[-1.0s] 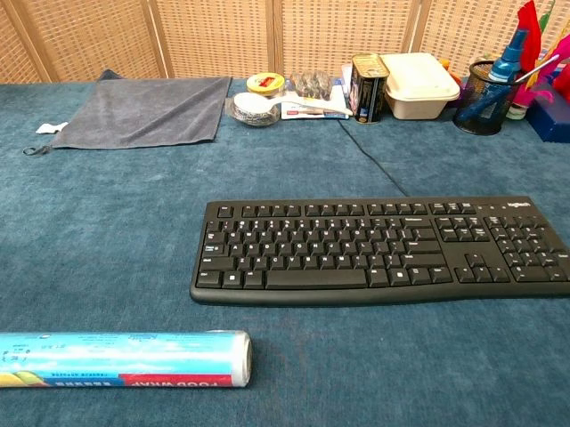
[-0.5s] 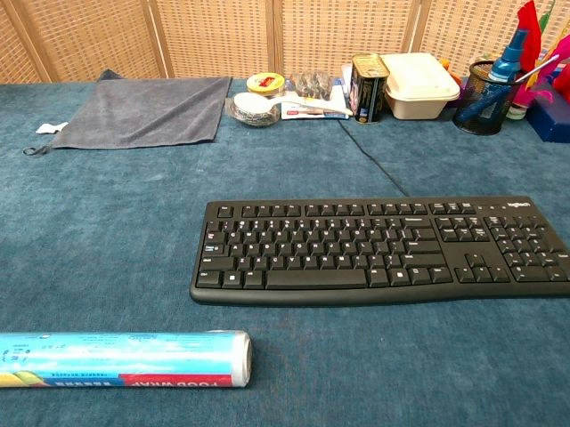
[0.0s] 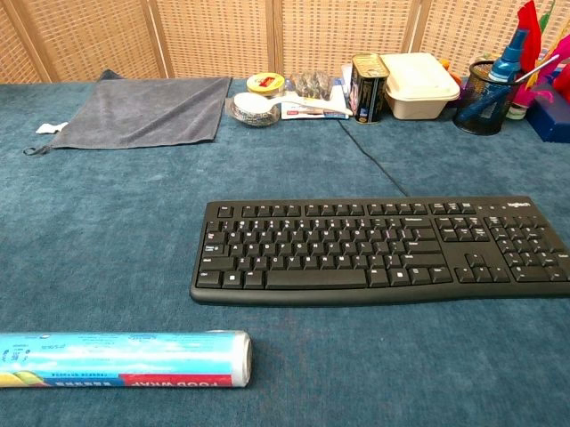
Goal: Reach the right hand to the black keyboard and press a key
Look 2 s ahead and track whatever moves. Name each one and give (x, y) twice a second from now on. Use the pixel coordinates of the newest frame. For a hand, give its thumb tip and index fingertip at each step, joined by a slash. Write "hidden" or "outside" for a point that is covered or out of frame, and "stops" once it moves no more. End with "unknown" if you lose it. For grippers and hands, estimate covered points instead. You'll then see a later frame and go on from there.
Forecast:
right robot hand: outside (545, 159)/(549, 190) (519, 199)/(534, 224) (504, 210)/(522, 232) (499, 214)/(520, 235)

